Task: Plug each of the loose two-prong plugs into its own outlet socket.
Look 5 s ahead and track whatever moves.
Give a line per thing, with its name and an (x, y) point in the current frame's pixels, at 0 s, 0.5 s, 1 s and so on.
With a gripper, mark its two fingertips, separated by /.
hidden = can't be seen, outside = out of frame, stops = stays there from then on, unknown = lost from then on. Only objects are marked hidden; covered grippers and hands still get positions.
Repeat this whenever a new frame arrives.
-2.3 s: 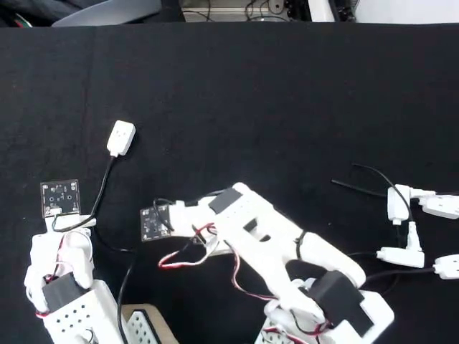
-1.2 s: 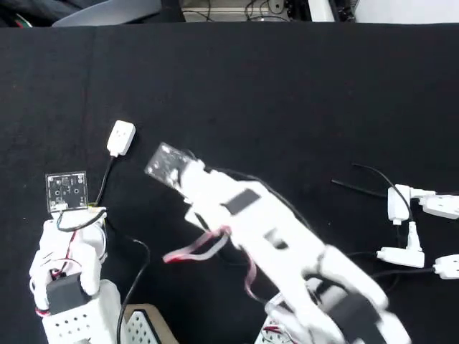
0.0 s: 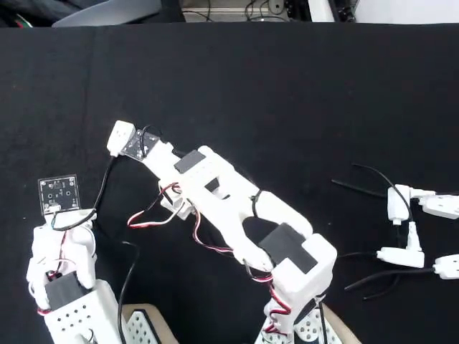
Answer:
white two-prong plug with black cord: hidden hidden hidden (191, 211) (190, 209) (186, 209) (195, 216) hidden hidden hidden (218, 208)
left gripper: (75, 214)/(86, 214) (69, 202)/(86, 200) (94, 193)/(115, 194) (156, 189)/(180, 196) (153, 192)/(179, 199) (170, 195)/(194, 204) (158, 186)/(182, 193) (128, 188)/(153, 192) (103, 202)/(121, 205) (99, 202)/(116, 204) (95, 201)/(110, 204)
right gripper: (181, 202)/(186, 193) (182, 213)/(187, 204) (185, 218)/(190, 209) (191, 217)/(196, 207) (189, 215)/(194, 205) (184, 214)/(189, 204) (194, 221)/(199, 211) (197, 219)/(203, 209) (202, 212)/(207, 204) (208, 211)/(213, 202) (214, 210)/(219, 201)

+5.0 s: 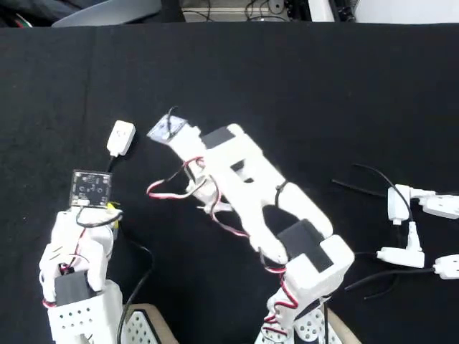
white two-prong plug with black cord: (218, 208) (220, 206) (220, 206) (219, 212) (218, 217) (217, 220) (217, 220) (217, 235) (217, 236) (215, 234) (228, 209)
left gripper: (95, 201)/(110, 204) (87, 197)/(104, 196) (89, 199)/(105, 199) stops
right gripper: (214, 210)/(219, 201) (223, 196)/(233, 182) (229, 215)/(240, 201) (230, 210)/(243, 199) (231, 205)/(246, 196) (230, 204)/(246, 200) (225, 212)/(244, 214) (236, 212)/(250, 214) (245, 213)/(253, 213) (247, 209)/(254, 208) (241, 176)/(249, 173)

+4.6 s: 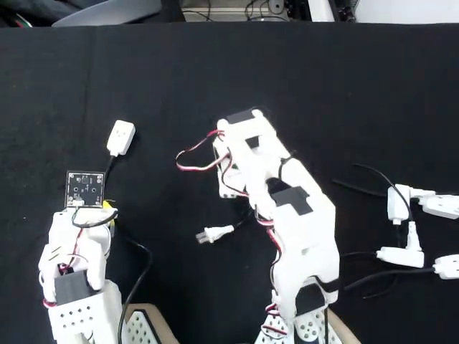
white two-prong plug with black cord: (215, 234) (230, 208) (238, 205) (237, 205) (235, 209) (235, 209) (235, 208) (231, 211) (225, 214) (219, 218) (218, 219)
right gripper: (247, 208)/(255, 206) (241, 175)/(249, 172) (242, 173)/(249, 168) (239, 177)/(246, 172) (239, 199)/(249, 194) (234, 205)/(250, 199) (234, 205)/(252, 204) (228, 206)/(247, 206) (222, 208)/(241, 207) (215, 209)/(234, 208) (214, 210)/(232, 208)

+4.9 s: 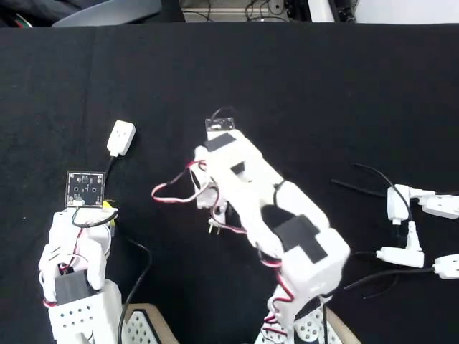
white two-prong plug with black cord: (218, 219) (218, 219) (217, 220) (241, 209) (240, 201) (227, 231) (223, 228) (209, 199) (185, 161) (196, 163) (184, 187)
left gripper: (90, 199)/(106, 201) (92, 200)/(108, 201) (92, 200)/(108, 201) (92, 200)/(108, 201) (92, 200)/(108, 201) (92, 200)/(108, 201) (92, 200)/(108, 201) (92, 200)/(108, 201) (101, 193)/(121, 194) (148, 185)/(171, 191) (153, 176)/(174, 185)
right gripper: (214, 210)/(232, 208) (213, 212)/(232, 208) (211, 216)/(224, 211) (236, 196)/(246, 193) (233, 192)/(242, 187) (219, 225)/(231, 219) (217, 227)/(227, 221) (203, 200)/(214, 193) (182, 166)/(193, 161) (186, 162)/(202, 159) (174, 186)/(183, 178)

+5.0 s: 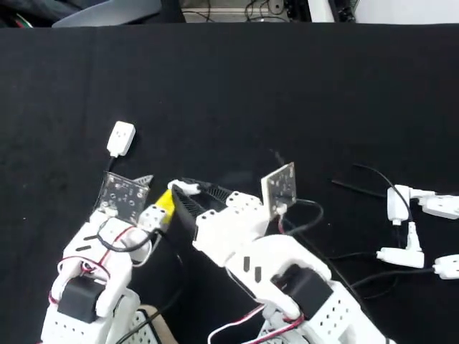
left gripper: (153, 176)/(174, 185) (137, 174)/(161, 178) (59, 184)/(84, 184) (86, 152)/(116, 152) (110, 135)/(144, 137) (114, 134)/(136, 136) (120, 141)/(138, 146) (138, 162)/(155, 170) (146, 187)/(162, 199) (146, 204)/(167, 219) (159, 205)/(180, 219)
right gripper: (174, 186)/(183, 178) (164, 184)/(174, 178) (224, 176)/(234, 171) (244, 159)/(255, 156) (256, 149)/(267, 146) (255, 149)/(266, 146) (255, 149)/(266, 146) (255, 149)/(266, 146) (264, 151)/(275, 148) (265, 153)/(275, 150) (273, 153)/(284, 150)

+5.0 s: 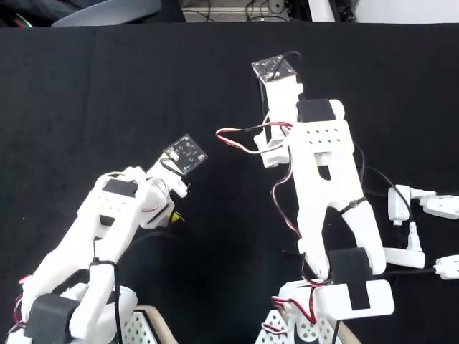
white outlet socket with black cord: hidden hidden (125, 184) (125, 183) (125, 183) (124, 181) hidden (206, 199) (218, 208) stops
left gripper: (159, 205)/(180, 219) (139, 199)/(160, 214) (122, 171)/(145, 182) (110, 171)/(132, 181) (116, 178)/(142, 190) (120, 177)/(143, 188) (160, 181)/(176, 193) (207, 193)/(223, 211) (208, 193)/(227, 214) (174, 182)/(193, 197) (129, 206)/(146, 216)
right gripper: (273, 153)/(284, 150) (273, 153)/(284, 150) (273, 153)/(284, 150) (273, 153)/(284, 150) (273, 153)/(284, 150) (274, 153)/(284, 150) (291, 152)/(302, 150) (316, 150)/(327, 148) (315, 153)/(326, 151) (303, 164)/(314, 161) (255, 189)/(265, 184)

